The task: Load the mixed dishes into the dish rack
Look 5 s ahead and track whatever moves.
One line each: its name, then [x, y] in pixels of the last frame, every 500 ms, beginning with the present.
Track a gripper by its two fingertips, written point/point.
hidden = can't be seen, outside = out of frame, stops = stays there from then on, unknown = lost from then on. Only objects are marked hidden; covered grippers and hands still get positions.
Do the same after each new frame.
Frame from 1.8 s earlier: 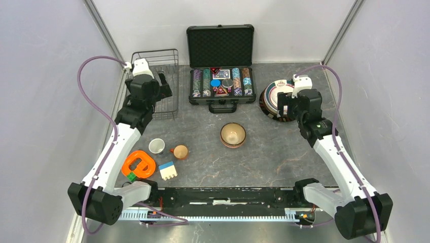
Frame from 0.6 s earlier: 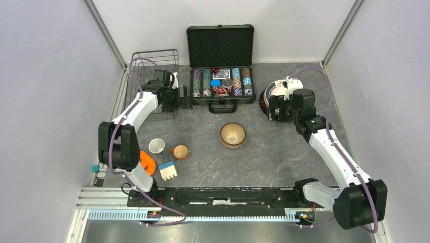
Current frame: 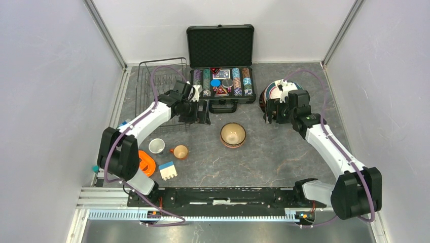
wire dish rack: [162, 93] [164, 100] [167, 107] [169, 114] stops
white mug: [157, 146] [164, 153] [172, 159] [180, 166] stops
orange mug: [180, 152] [183, 154] [187, 155] [190, 156] [192, 156] [200, 155] [207, 154] stops
blue and cream toy block: [168, 171] [169, 174] [170, 177] [171, 180] [171, 181] [171, 181] [171, 181] [171, 181] [171, 181] hidden hidden
robot's left gripper: [194, 123]/[210, 124] [204, 128]/[220, 129] [209, 132]/[225, 134] [215, 136]/[230, 140] [211, 134]/[228, 139] [207, 131]/[224, 136] [205, 117]/[222, 122] [201, 108]/[219, 113] [204, 166]/[218, 173] [194, 185]/[213, 194] [181, 184]/[200, 189]
robot's right gripper: [265, 116]/[282, 114] [262, 118]/[279, 116] [261, 120]/[278, 118] [260, 120]/[277, 118] [260, 120]/[276, 118] [258, 122]/[274, 120] [257, 123]/[273, 121] [252, 124]/[266, 120] [246, 126]/[259, 120] stops

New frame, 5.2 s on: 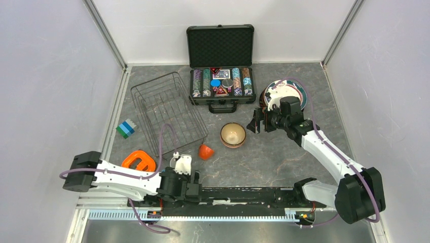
robot's left gripper: [176, 183]/[195, 185] [177, 175]/[196, 175] [183, 146]/[203, 148] [194, 129]/[212, 132] [199, 124]/[216, 127] [191, 112]/[209, 114] [179, 107]/[198, 107] [176, 106]/[195, 105] [174, 106]/[193, 106] stops
robot's right gripper: [247, 127]/[262, 123] [248, 127]/[262, 123] [248, 127]/[262, 124] [246, 130]/[260, 127] [257, 123]/[274, 121] [285, 98]/[301, 103] [283, 97]/[295, 103] [291, 97]/[302, 103] [291, 101]/[299, 107] [290, 101]/[295, 105] [291, 102]/[291, 102]

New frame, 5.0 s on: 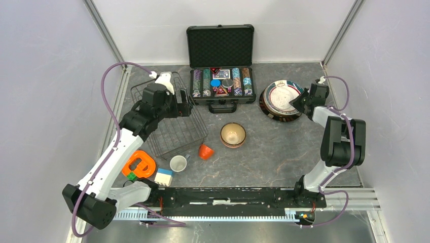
clear glass plate: [281, 97] [280, 97] [271, 90] [241, 98] [213, 106] [210, 107] [206, 107] [205, 105] [199, 103] [182, 98] [169, 99]
robot's left gripper: [172, 106]/[191, 106] [172, 106]/[191, 106] [186, 108]/[203, 107] [192, 109]/[205, 108] [198, 111]/[201, 111] [197, 110]/[197, 110] [193, 110]/[193, 110] [192, 108]/[192, 108] [190, 108]/[190, 108] [165, 114]/[181, 108] [135, 125]/[153, 115]
robot's right gripper: [291, 103]/[292, 103] [292, 100]/[292, 100] [283, 89]/[283, 89] [241, 96]/[241, 96] [228, 99]/[228, 99] [223, 100]/[224, 100] [215, 106]/[222, 105] [213, 106]/[216, 105] [210, 103]/[212, 102] [193, 96]/[195, 96] [178, 95]/[180, 95]

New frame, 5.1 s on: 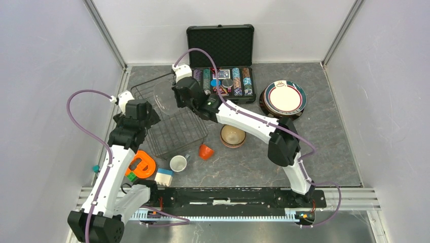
clear glass plate: [167, 99] [163, 105] [186, 107] [186, 104] [180, 111] [173, 115] [171, 116] [171, 119] [175, 125] stops
robot's left gripper: [134, 126]/[151, 115] [132, 121]/[150, 111] [153, 107]/[170, 99] [175, 100]/[183, 87] [177, 103]/[184, 93] [177, 102]/[181, 98] [176, 100]/[178, 98] [173, 98]/[173, 98] [167, 106]/[177, 101] [162, 128]/[174, 123] [161, 142]/[169, 138]
robot's right gripper: [177, 95]/[178, 94] [174, 98]/[176, 97] [196, 105]/[197, 104] [198, 102]/[199, 101] [193, 108]/[194, 107] [192, 111]/[194, 109] [184, 119]/[191, 110] [181, 123]/[193, 108] [195, 109]/[207, 99] [196, 115]/[206, 108] [196, 118]/[205, 112]

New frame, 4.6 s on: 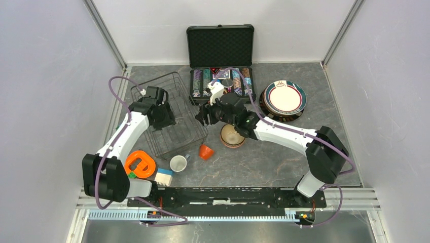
clear glass plate: [175, 126] [177, 127] [178, 129] [177, 125] [174, 108] [180, 102] [186, 100] [192, 98] [196, 98] [196, 100] [198, 103]
robot's left gripper: [161, 128]/[173, 124] [162, 142]/[169, 138] [166, 136]/[166, 136] [164, 128]/[164, 128] [161, 115]/[161, 115] [174, 110]/[174, 110] [178, 107]/[178, 107] [178, 110]/[183, 105] [178, 102]/[184, 94] [192, 97]/[197, 88] [194, 93]/[195, 91]
robot's right gripper: [196, 116]/[206, 109] [196, 118]/[205, 112] [196, 119]/[205, 113] [197, 123]/[207, 119] [197, 124]/[207, 121] [192, 114]/[198, 114] [193, 110]/[197, 111] [198, 105]/[199, 105] [207, 102]/[208, 101] [210, 102]/[211, 101] [210, 105]/[211, 104]

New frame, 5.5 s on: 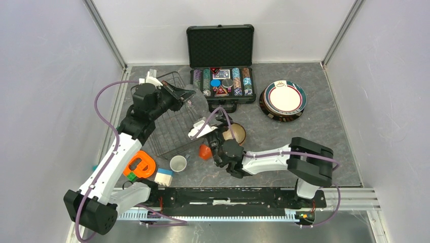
clear glass plate: [195, 102] [172, 103] [155, 104] [153, 105] [156, 109] stops
robot's left gripper: [193, 92]/[193, 92] [168, 91]/[169, 90] [146, 92]/[146, 92] [144, 92]/[144, 92] [146, 100]/[146, 100] [143, 101]/[146, 98] [138, 107]/[147, 99] [142, 99]/[154, 90] [173, 99]/[184, 92] [183, 100]/[195, 96] [182, 100]/[194, 96]
robot's right gripper: [201, 114]/[218, 105] [201, 123]/[219, 109] [213, 117]/[231, 105] [218, 118]/[235, 107] [217, 119]/[235, 108] [217, 120]/[235, 109] [222, 118]/[240, 108] [254, 100]/[272, 101] [297, 104]/[309, 114] [302, 99]/[311, 108] [298, 100]/[304, 104]

